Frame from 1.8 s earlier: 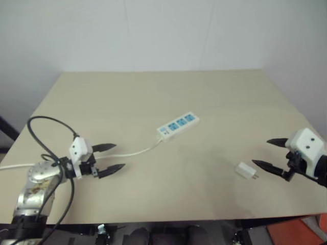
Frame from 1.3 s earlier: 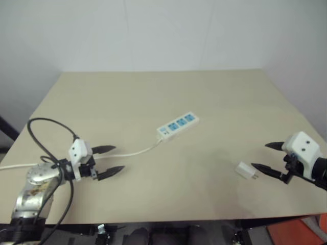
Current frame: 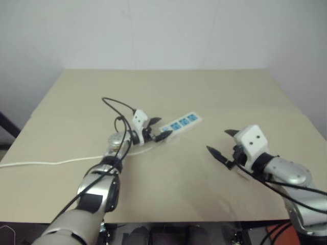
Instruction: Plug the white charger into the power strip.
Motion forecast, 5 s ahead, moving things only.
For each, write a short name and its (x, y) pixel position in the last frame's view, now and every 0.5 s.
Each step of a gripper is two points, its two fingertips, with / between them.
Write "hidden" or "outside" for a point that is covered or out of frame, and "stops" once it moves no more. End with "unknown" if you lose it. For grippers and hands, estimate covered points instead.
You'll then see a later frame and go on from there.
white power strip: (180, 126) (180, 126) (180, 126) (182, 131) (180, 147) (175, 166) (176, 169) (177, 170) stops
white charger: (248, 171) (248, 171) (248, 171) (247, 171) (246, 171) (247, 170) (248, 171) (249, 171) (249, 171) (246, 165) (220, 148)
left gripper: (162, 118)/(173, 131) (161, 124)/(173, 135) (161, 128)/(173, 139) (163, 132)/(173, 144) (159, 143)/(166, 159) (152, 158)/(155, 178) (153, 160)/(157, 180) (154, 161)/(158, 181) stops
right gripper: (224, 131)/(206, 146) (223, 133)/(205, 148) (223, 133)/(205, 148) (222, 133)/(205, 147) (227, 135)/(212, 151) (238, 144)/(228, 163) (242, 154)/(235, 171) (243, 158)/(236, 171) (243, 163)/(236, 170) (240, 159)/(234, 164) (215, 141)/(210, 147)

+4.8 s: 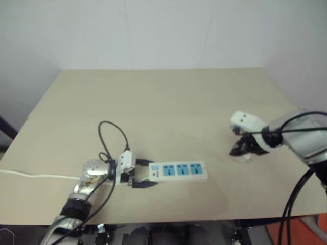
white charger: (242, 155) (188, 138) (173, 150) (168, 155) (167, 157) (166, 158) (167, 159) stops
right gripper: (235, 150)/(229, 154) (184, 129)/(181, 136) (170, 140)/(167, 149) (165, 146)/(163, 155) (164, 148)/(162, 157) (163, 150)/(161, 159) (165, 151)/(162, 159) (165, 152)/(163, 161) (165, 152)/(163, 161) (167, 151)/(165, 166) (170, 150)/(167, 170)

